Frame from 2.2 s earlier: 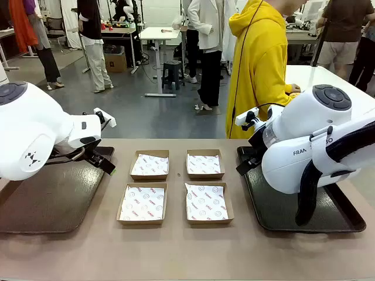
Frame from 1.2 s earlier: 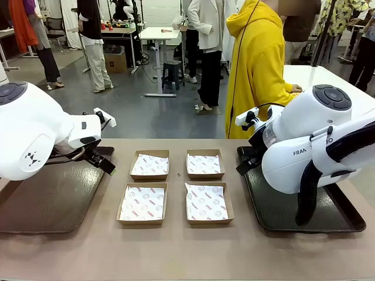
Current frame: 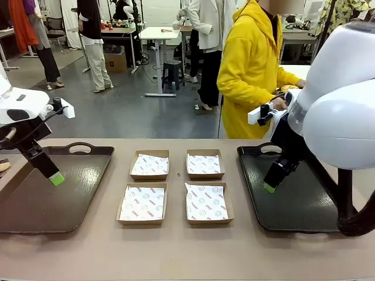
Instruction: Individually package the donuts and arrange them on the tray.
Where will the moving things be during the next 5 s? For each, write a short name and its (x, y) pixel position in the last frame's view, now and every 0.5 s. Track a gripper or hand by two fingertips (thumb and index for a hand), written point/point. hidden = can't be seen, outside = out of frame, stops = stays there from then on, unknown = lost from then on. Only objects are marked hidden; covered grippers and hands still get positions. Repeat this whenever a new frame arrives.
small black serving tray: (296, 98) (277, 102) (241, 102) (205, 102) (185, 109) (178, 114) (175, 116) (173, 117) (172, 118) (171, 118) (180, 114)
chocolate glazed donut: (280, 94) (259, 96) (222, 94) (190, 93) (175, 98) (166, 103) (159, 105) (156, 106) (155, 107) (154, 108) (163, 103)
yellow glazed donut: (290, 90) (278, 93) (246, 93) (216, 94) (202, 101) (196, 105) (191, 106) (189, 107) (188, 107) (187, 108) (195, 103)
dark donut with white sprinkles: hidden (275, 103) (232, 101) (193, 100) (171, 107) (162, 113) (158, 115) (156, 116) (155, 118) (154, 119) (164, 113)
red glazed donut: hidden hidden (254, 100) (217, 101) (198, 109) (193, 114) (191, 116) (190, 117) (188, 117) (187, 118) (196, 113)
hand on the left: (287, 104)/(285, 110) (254, 105)/(249, 109) (211, 101)/(204, 104) (175, 97)/(168, 101) (156, 102)/(150, 104) (144, 107)/(139, 109) (134, 109)/(129, 112) (131, 111)/(126, 115) (130, 113)/(125, 117) (129, 115)/(124, 119) (140, 111)/(135, 114)
hand on the right: (302, 87)/(307, 87) (294, 92)/(298, 95) (266, 100)/(272, 103) (236, 104)/(242, 107) (221, 111)/(227, 115) (217, 116)/(224, 120) (216, 116)/(223, 120) (215, 117)/(222, 120) (214, 117)/(221, 121) (212, 118)/(219, 121) (220, 112)/(227, 116)
robot's left gripper: (60, 183)/(47, 167) (67, 185)/(54, 169) (72, 166)/(68, 168) (25, 117)/(41, 147) outside/(14, 146) outside/(5, 163) stops
robot's right gripper: (289, 170)/(269, 189) (282, 170)/(262, 187) (276, 157)/(256, 154) (311, 131)/(315, 104) (356, 152)/(374, 121) (357, 176)/(369, 147) stops

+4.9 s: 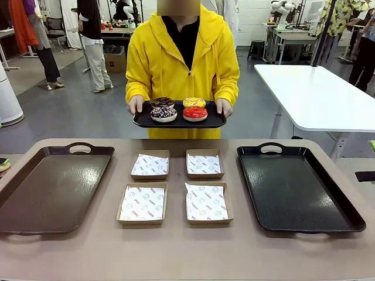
small black serving tray: (179, 114) (183, 111) (183, 110) (184, 108) (185, 106) stops
chocolate glazed donut: (162, 104) (166, 101) (166, 100) (168, 98) (169, 97) stops
yellow glazed donut: (194, 104) (197, 101) (197, 100) (198, 98) (199, 97) stops
dark donut with white sprinkles: (163, 114) (168, 111) (168, 109) (169, 107) (170, 105) stops
red glazed donut: (195, 114) (198, 111) (198, 109) (199, 107) (200, 105) stops
hand on the left: (139, 111)/(134, 115) (144, 109)/(138, 112) (145, 108)/(139, 111) (146, 106)/(140, 110) (147, 104)/(142, 108) (148, 103)/(143, 107) (149, 103)/(144, 107) (150, 104)/(145, 108) stops
hand on the right: (219, 112)/(226, 117) (221, 110)/(228, 114) (221, 110)/(227, 114) (222, 108)/(228, 112) (223, 105)/(229, 110) stops
robot's left gripper: outside/(6, 163) (1, 130)/(7, 163) (25, 116)/(23, 145) (80, 108)/(67, 132) (112, 119)/(90, 132) (127, 136)/(103, 141) (128, 136)/(104, 141) (128, 140)/(104, 143) (139, 154)/(114, 156) (142, 161)/(117, 161) (135, 166)/(127, 166)

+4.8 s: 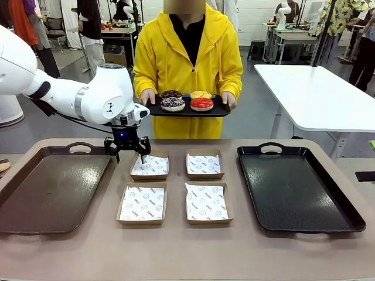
paper-lined cardboard box: (150, 165) (150, 165) (148, 165) (146, 150) (145, 134) (144, 121) stops
small black serving tray: (187, 105) (187, 106) (187, 107) (187, 107) (187, 108) (187, 108) (189, 109) (188, 109) (188, 109) (189, 110) (186, 113)
chocolate glazed donut: (172, 95) (171, 96) (171, 97) (171, 97) (171, 97) (171, 97) (172, 98) (167, 83) (152, 107) (145, 123) (148, 124)
yellow glazed donut: (201, 96) (200, 97) (200, 97) (200, 97) (200, 98) (201, 98) (202, 98) (202, 98) (201, 98) (201, 99) (197, 103)
dark donut with white sprinkles: (173, 104) (172, 105) (172, 105) (172, 106) (172, 107) (173, 108) (175, 109) (173, 110) (174, 109) (175, 111) (172, 114)
red glazed donut: (202, 104) (202, 105) (202, 105) (202, 106) (202, 107) (202, 108) (204, 109) (203, 110) (203, 109) (203, 109) (201, 112)
hand on the left: (153, 104)/(146, 108) (153, 104)/(146, 108) (153, 105)/(146, 108) (151, 103)/(145, 107) (149, 102)/(143, 106) (146, 98)/(140, 103) (166, 102)/(180, 100) (158, 85)/(176, 80) (141, 105)/(163, 108) (136, 111)/(149, 118) (143, 104)/(139, 108)
hand on the right: (224, 103)/(231, 108) (224, 104)/(231, 109) (226, 104)/(231, 109) (226, 105)/(231, 110) (226, 107)/(231, 111) (226, 108)/(231, 111) (227, 108)/(233, 112) (227, 109)/(232, 112) (226, 108)/(232, 111) (227, 107)/(232, 111) (224, 111)/(229, 113)
robot's left gripper: (141, 163)/(121, 163) (138, 165)/(124, 165) (133, 166)/(129, 166) (131, 165)/(131, 165) (125, 141)/(124, 141) (125, 116)/(125, 116) stops

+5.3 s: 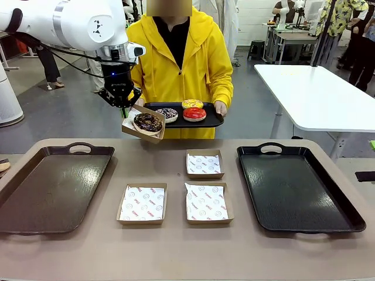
paper-lined cardboard box: (144, 124) (132, 126) (89, 133) (76, 144) (74, 148) (73, 149) (69, 155) (66, 161) stops
small black serving tray: (181, 115) (179, 118) (183, 115) (187, 111) (190, 109) (191, 108) (187, 107) stops
chocolate glazed donut: (148, 124) (135, 126) (96, 133) (83, 145) (80, 148) (79, 151) (75, 156) (71, 162) stops
yellow glazed donut: (192, 105) (191, 107) (195, 105) (199, 102) (202, 100) (203, 99) (199, 98) stops
dark donut with white sprinkles: (166, 115) (164, 118) (169, 115) (173, 111) (176, 108) (177, 106) (172, 106) stops
red glazed donut: (195, 114) (193, 117) (198, 114) (202, 109) (205, 107) (205, 106) (201, 106) stops
hand on the left: (141, 108)/(137, 111) (138, 111)/(132, 114) (142, 113)/(138, 117) (147, 109)/(143, 113) (151, 106)/(147, 110) (153, 104)/(148, 108) (147, 104)/(143, 108) stops
hand on the right: (219, 113)/(224, 116) (217, 115)/(223, 118) (222, 112)/(227, 115) (226, 108)/(231, 112) (229, 107)/(234, 110) (229, 105)/(234, 109) (225, 105)/(230, 109) (222, 104)/(227, 108) outside outside outside
robot's left gripper: (125, 116)/(125, 116) (112, 118)/(112, 118) (71, 126)/(71, 126) (54, 140)/(54, 140) (54, 144)/(54, 144) (54, 144)/(53, 144) (47, 151)/(47, 151) (47, 156)/(46, 156) stops
robot's right gripper: (357, 176)/(369, 147) (332, 146)/(329, 119) (282, 125)/(266, 104) (260, 136)/(240, 121) (260, 135)/(240, 119) (260, 135)/(241, 120) (247, 145)/(223, 137) (235, 147)/(211, 142) (230, 153)/(206, 152) stops

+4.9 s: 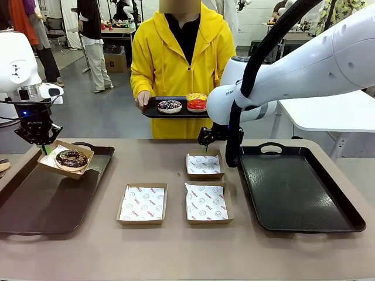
paper-lined cardboard box: (205, 164) (205, 164) (205, 164) (205, 164) (205, 164) (204, 164) (203, 158) (203, 142) (201, 127) (196, 120) (192, 117)
yellow glazed donut: (196, 98) (196, 98) (196, 98) (196, 98) (196, 98) (196, 97) (194, 97) (194, 96) (193, 95) (191, 96) (189, 92)
hand on the left: (145, 104)/(141, 108) (144, 104)/(140, 108) (144, 104)/(140, 108) (144, 104)/(140, 108) (144, 104)/(140, 108) (144, 103)/(140, 107) (143, 103)/(139, 107) (143, 102)/(138, 105) (151, 99)/(150, 103) (173, 99)/(181, 100) (183, 94)/(197, 95)
robot's left gripper: (47, 154)/(47, 154) (50, 157)/(49, 157) (52, 158)/(51, 158) (60, 156)/(41, 157) (62, 154)/(38, 155) (63, 154)/(38, 155) (66, 154)/(41, 157) (51, 137)/(30, 151) outside outside outside
robot's right gripper: (228, 152)/(205, 152) (230, 155)/(208, 154) (229, 160)/(207, 159) (222, 164)/(215, 164) (219, 162)/(218, 162) (219, 163)/(218, 162) (219, 158)/(218, 158) (222, 136)/(221, 136) (219, 122)/(219, 122) (213, 113)/(213, 113) (211, 115)/(211, 115)

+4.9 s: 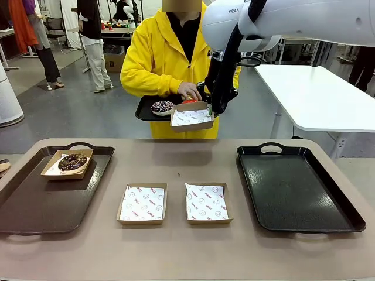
paper-lined cardboard box: (192, 117) (191, 118) (191, 118) (191, 119) (191, 119) (191, 119) (227, 118) (272, 125) (285, 135) (284, 140) (282, 142)
small black serving tray: (177, 108) (179, 108) (180, 109) (179, 110) (176, 114) (172, 116) (170, 116) (173, 113) (180, 111) (184, 110) (187, 110)
yellow glazed donut: (190, 97) (183, 74) (185, 109) (188, 118) (189, 119) (189, 119) (223, 119) (266, 128) (279, 138) (278, 143) (276, 145)
dark donut with white sprinkles: (163, 108) (165, 108) (166, 109) (165, 110) (162, 114) (157, 116) (155, 116) (158, 112) (166, 110) (170, 109) (172, 109)
red glazed donut: (191, 105) (193, 107) (194, 108) (194, 108) (191, 112) hidden (185, 114) (187, 111) (196, 109) (199, 108) (201, 108)
hand on the left: (185, 98)/(199, 100) (175, 76)/(193, 76) (171, 114)/(195, 109) (164, 112)/(188, 107) (143, 110)/(144, 113) (133, 112)/(128, 116) (130, 112)/(125, 116) (133, 109)/(129, 114) (141, 107)/(136, 110) (144, 106)/(140, 110) (146, 105)/(142, 109)
hand on the right: outside outside (220, 107)/(224, 110) (220, 108)/(224, 111) (217, 112)/(221, 115) (212, 113)/(217, 117) (210, 111)/(215, 116) (213, 108)/(219, 112) (221, 107)/(226, 111) (224, 106)/(229, 111) (226, 107)/(230, 111)
robot's left gripper: outside outside outside outside outside outside outside (17, 129)/outside (62, 149)/(36, 162) (90, 169)/(61, 177) (110, 178)/(81, 181)
robot's right gripper: (211, 114)/(211, 114) (210, 115)/(210, 115) (210, 114)/(210, 114) (210, 114)/(210, 114) (210, 114)/(210, 114) (210, 114)/(210, 114) (234, 109)/(234, 108) (289, 118)/(288, 118) (303, 129)/(303, 129) (297, 139)/(296, 139) (296, 137)/(295, 137)

